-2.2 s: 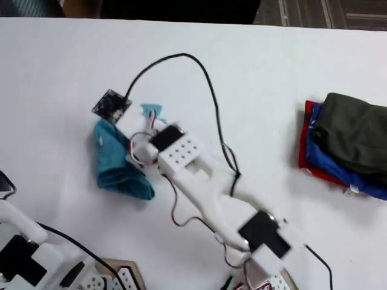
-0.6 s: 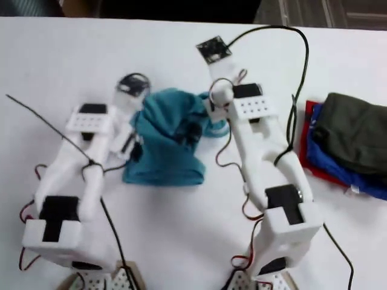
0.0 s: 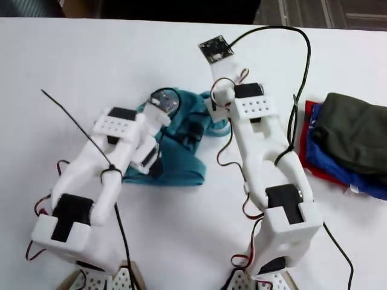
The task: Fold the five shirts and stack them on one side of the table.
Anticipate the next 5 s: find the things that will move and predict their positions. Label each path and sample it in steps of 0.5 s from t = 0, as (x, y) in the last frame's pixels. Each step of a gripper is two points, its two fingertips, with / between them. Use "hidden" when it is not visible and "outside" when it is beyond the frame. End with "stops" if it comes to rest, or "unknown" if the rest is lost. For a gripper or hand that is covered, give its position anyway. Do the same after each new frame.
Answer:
left gripper: (160, 173)/(154, 178) (157, 173)/(151, 178) (153, 172)/(143, 174) (150, 171)/(136, 170) (148, 171)/(132, 167) (147, 170)/(132, 164) (144, 166)/(129, 158) (140, 163)/(127, 157) (137, 156)/(129, 152) (121, 150)/(116, 148) (87, 145)/(82, 144)
right gripper: (218, 117)/(222, 115) (218, 117)/(222, 115) (218, 117)/(222, 115) (218, 117)/(222, 115) (218, 117)/(222, 115) (218, 117)/(222, 115) (218, 117)/(222, 115) (218, 117)/(222, 115) (218, 117)/(222, 115) (219, 115)/(225, 113) (223, 110)/(233, 108)

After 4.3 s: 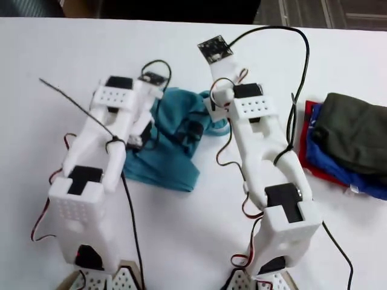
teal shirt: (168, 138) (165, 140) (163, 141) (157, 145) (146, 154) (144, 153) (156, 141) (163, 159) (166, 171) (167, 178) (167, 180)
left gripper: (135, 152)/(130, 149) (101, 147)/(96, 145) (66, 142)/(62, 141) (42, 145)/(38, 145) (32, 160)/(28, 161) (29, 168)/(25, 169) (44, 160)/(40, 161) (54, 151)/(49, 152) (54, 155)/(50, 156) (56, 159)/(52, 160) (58, 162)/(54, 163)
right gripper: (218, 117)/(222, 115) (221, 112)/(230, 110) (225, 107)/(238, 105) (215, 112)/(229, 109) (184, 129)/(192, 127) (179, 125)/(184, 122) (209, 104)/(214, 101) (221, 133)/(227, 130) (233, 156)/(241, 152) (237, 170)/(248, 165) (227, 170)/(243, 165)

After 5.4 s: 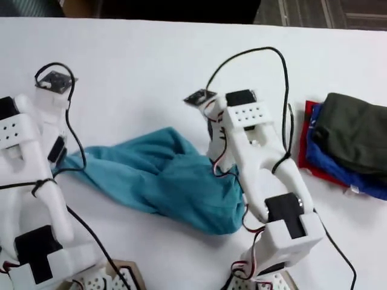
teal shirt: (167, 181) (167, 181) (167, 181) (167, 182) (170, 171) (173, 143) (164, 117) (165, 160) (171, 170) stops
left gripper: (60, 164)/(56, 166) (60, 164)/(56, 166) (60, 164)/(56, 166) (60, 164)/(56, 165) (60, 162)/(56, 163) (56, 150)/(52, 151) (46, 123)/(42, 124) (67, 171)/(62, 172) (71, 182)/(67, 183) stops
right gripper: (219, 170)/(239, 164) (215, 164)/(236, 159) (215, 169)/(233, 164) (220, 176)/(230, 173) (227, 151)/(233, 149) (235, 96)/(241, 93) (241, 68)/(247, 63) (212, 172)/(216, 168) (215, 204)/(221, 201) (226, 202)/(240, 196) (220, 202)/(236, 194)

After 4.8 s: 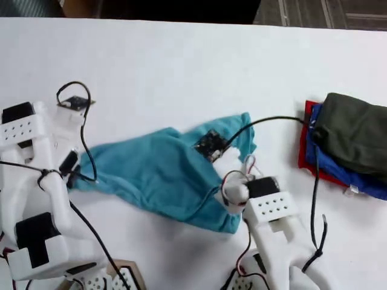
teal shirt: (172, 171) (172, 171) (172, 171) (172, 171) (172, 171) (172, 171) (172, 171) (166, 164) (163, 139) (172, 110) (180, 103)
left gripper: (73, 184)/(68, 184) (73, 184)/(68, 184) (73, 184)/(68, 184) (73, 184)/(68, 184) (73, 184)/(68, 184) (73, 184)/(68, 184) (72, 182)/(68, 183) (70, 178)/(66, 179) (57, 152)/(53, 153) (32, 107)/(27, 109) (13, 84)/(7, 85)
right gripper: (223, 201)/(238, 193) (216, 203)/(233, 194) (213, 198)/(224, 191) (211, 194)/(217, 190) (211, 193)/(216, 189) (210, 193)/(215, 189) (211, 194)/(216, 191) (214, 174)/(219, 170) (234, 114)/(239, 110) (276, 53)/(284, 49) (320, 7)/(333, 5)

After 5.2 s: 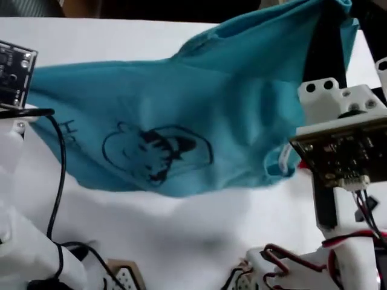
teal shirt: (190, 114) (213, 122) (212, 168) (193, 144) (187, 142) (183, 146) (184, 155) (189, 169) (189, 171) (189, 172) (189, 174)
left gripper: (9, 82)/(3, 83) (30, 112)/(23, 113) (3, 132)/(0, 136) (41, 96)/(35, 98) (58, 94)/(52, 96) (69, 101)/(65, 102) (80, 121)/(75, 123) (87, 157)/(83, 159) (89, 171)/(85, 173) (91, 185)/(87, 187) (93, 195)/(89, 197)
right gripper: (334, 3)/(351, 2) (359, 22)/(378, 19) (386, 100)/(386, 106) (325, 23)/(337, 22) (291, 30)/(302, 28) (264, 59)/(271, 56) (249, 92)/(254, 89) (252, 127)/(257, 124) (257, 152)/(263, 149) (263, 176)/(268, 173) (265, 194)/(271, 192)

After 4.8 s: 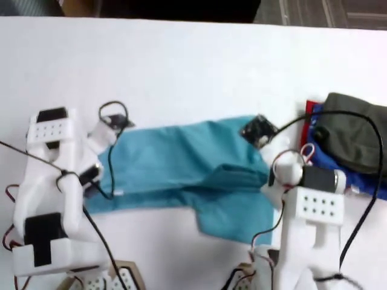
teal shirt: (189, 173) (189, 175) (189, 176) (188, 176) (188, 176) (188, 176) (187, 171) (184, 161) stops
left gripper: (93, 193)/(88, 195) (94, 197)/(90, 200) (96, 202)/(91, 204) (97, 213)/(82, 204) (83, 157)/(70, 148) (94, 158)/(80, 151) (100, 151)/(88, 146) (100, 139)/(92, 136) (104, 148)/(96, 145) (109, 158)/(100, 154) (112, 166)/(103, 161)
right gripper: (266, 190)/(272, 188) (265, 200)/(270, 198) (263, 210)/(268, 208) (262, 216)/(282, 214) (258, 174)/(282, 171) (251, 158)/(271, 155) (245, 140)/(261, 137) (241, 126)/(253, 124) (233, 142)/(247, 138) (224, 157)/(240, 153) (218, 170)/(235, 165)

